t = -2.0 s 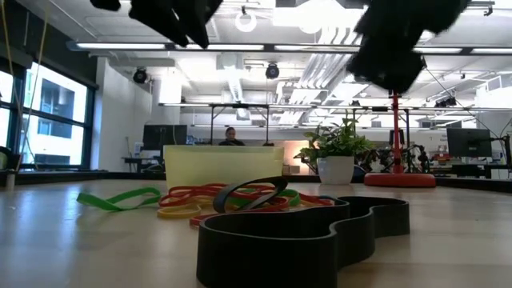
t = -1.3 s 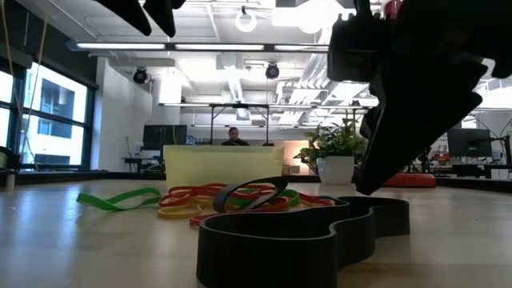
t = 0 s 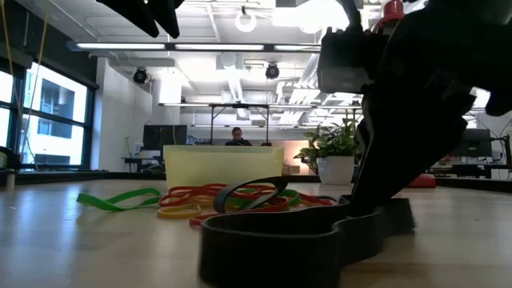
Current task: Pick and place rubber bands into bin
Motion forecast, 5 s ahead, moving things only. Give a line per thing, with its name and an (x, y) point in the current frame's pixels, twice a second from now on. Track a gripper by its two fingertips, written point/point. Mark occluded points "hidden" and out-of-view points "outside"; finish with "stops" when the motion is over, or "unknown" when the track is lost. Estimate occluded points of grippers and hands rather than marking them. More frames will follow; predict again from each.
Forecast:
wide black rubber band: (306, 242) (356, 200) (313, 113) (279, 111) (260, 134) hidden hidden hidden hidden hidden hidden
robot's left gripper: (175, 38)/(158, 38) (176, 38)/(159, 38) (175, 38)/(159, 36) (175, 31)/(162, 30) (189, 23)/(180, 22) (183, 48)/(174, 48) (189, 45)/(171, 45) (201, 100)/(173, 103) (228, 101)/(200, 96) (253, 140)/(244, 133) (239, 183)/(234, 184)
robot's right gripper: (364, 222)/(362, 221) (369, 150)/(369, 150) (302, 57)/(302, 57) (261, 79)/(261, 80) (249, 125)/(249, 125) (246, 119)/(252, 126) (263, 85)/(264, 101) (319, 55)/(313, 72) (362, 82)/(353, 90) (410, 110)/(394, 109) (408, 100)/(395, 101)

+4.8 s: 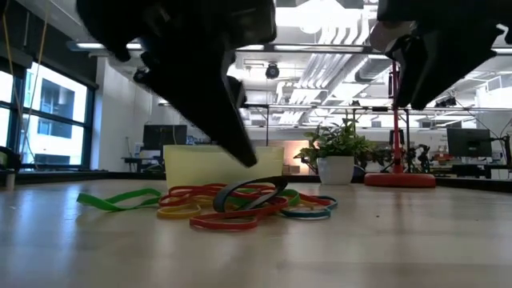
small black rubber band: (250, 194) (250, 194) (253, 198) (269, 163) (251, 100) (239, 113) hidden hidden hidden hidden hidden
robot's left gripper: (254, 166)/(250, 163) (244, 189)/(241, 190) (254, 196)/(251, 199) (270, 181)/(270, 182) (258, 88)/(258, 88) (236, 121)/(235, 121) (221, 131)/(221, 131) (219, 132)/(215, 133) (200, 119)/(185, 113) (180, 95)/(154, 90) (129, 64)/(105, 66)
robot's right gripper: (414, 107)/(399, 107) (404, 98)/(391, 98) (401, 97)/(389, 98) (401, 97)/(390, 98) (394, 94)/(387, 96) (357, 72)/(357, 80) (326, 64)/(331, 73) (321, 71)/(327, 79) (322, 72)/(327, 80) (301, 82)/(299, 92) (263, 154)/(271, 159)

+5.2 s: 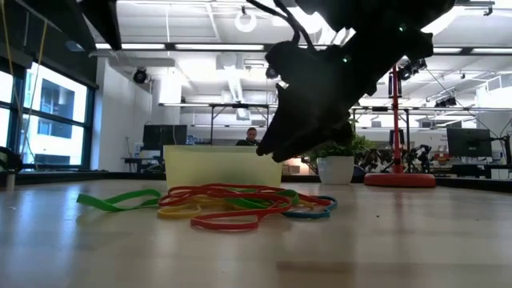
green rubber band: (245, 191) (245, 191) (245, 191) (245, 191) (245, 191) (245, 191) (244, 184) (247, 168) (252, 146) (252, 118) (255, 130)
robot's left gripper: (119, 50)/(97, 53) (122, 43)/(104, 47) (119, 44)/(100, 48) (120, 44)/(100, 48) (122, 43)/(103, 48) (122, 43)/(103, 47) (124, 42)/(105, 47) (124, 42)/(106, 47) (128, 40)/(111, 46) (130, 39)/(115, 45) (131, 38)/(118, 43)
robot's right gripper: (262, 154)/(273, 160) (257, 169)/(271, 177) (249, 173)/(263, 179) (254, 183)/(273, 190) (250, 180)/(269, 188) (245, 193)/(264, 201) (263, 205)/(269, 207) (268, 200)/(268, 200) (256, 145)/(256, 145) (251, 105)/(251, 105) (255, 120)/(256, 121)

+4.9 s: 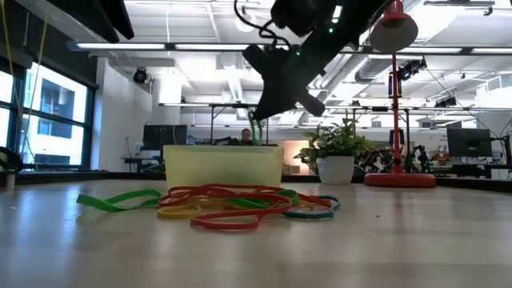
robot's left gripper: (131, 38)/(118, 44) (135, 36)/(125, 40) (143, 29)/(122, 31) (137, 50)/(104, 47) (137, 118)/(110, 120) (151, 158)/(140, 161) (158, 178)/(148, 184) (149, 199)/(139, 208) (153, 201)/(142, 209) (155, 205)/(143, 210) (151, 207)/(150, 207)
robot's right gripper: (255, 119)/(255, 119) (252, 119)/(261, 128) (247, 88)/(254, 103) (289, 48)/(288, 60) (335, 42)/(329, 50) (359, 40)/(352, 49) (375, 36)/(367, 45) stops

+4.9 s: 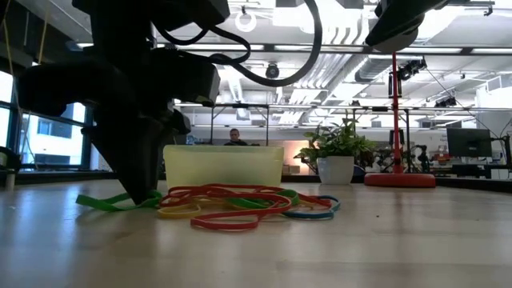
green rubber band: (119, 200) (133, 185) (183, 137) (224, 105) (230, 132) hidden hidden hidden hidden hidden hidden
robot's left gripper: (152, 207)/(149, 208) (155, 175)/(154, 176) (193, 84)/(192, 84) (229, 99)/(228, 99) (232, 130)/(232, 130) (232, 133)/(226, 134) (210, 78)/(197, 76) (191, 38)/(173, 37) (162, 26)/(144, 28) (155, 23)/(139, 26) (156, 22)/(140, 26)
robot's right gripper: (375, 37)/(368, 45) (372, 38)/(366, 45) (364, 38)/(361, 45) (357, 33)/(356, 41) (348, 24)/(350, 34) (338, 16)/(341, 27) (333, 44)/(334, 54) (334, 132)/(330, 135) (299, 143)/(296, 149) (286, 176)/(288, 179) (284, 194)/(288, 195)

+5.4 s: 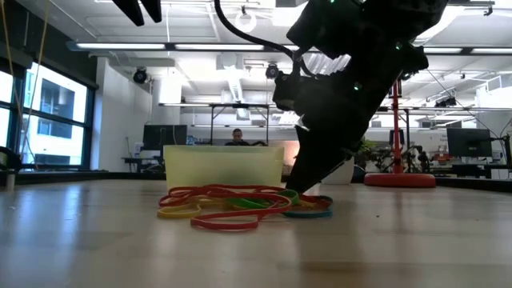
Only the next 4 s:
blue rubber band: (306, 206) (305, 206) (294, 186) (294, 137) (297, 83) (300, 28) (324, 37) (327, 47) (362, 109)
red rubber band: (244, 193) (244, 193) (244, 191) (258, 158) (276, 117) (294, 76) (331, 105) (335, 128) (366, 187)
robot's left gripper: (156, 22)/(141, 26) (156, 22)/(141, 26) (157, 22)/(142, 26) (158, 21)/(144, 26) (159, 21)/(146, 26) (160, 20)/(147, 25) (166, 16)/(155, 23) (166, 16)/(156, 23) (174, 14)/(165, 20)
robot's right gripper: (289, 197)/(292, 197) (292, 198)/(292, 198) (286, 163)/(286, 163) (277, 70)/(277, 70) outside outside outside outside (352, 7)/(352, 7)

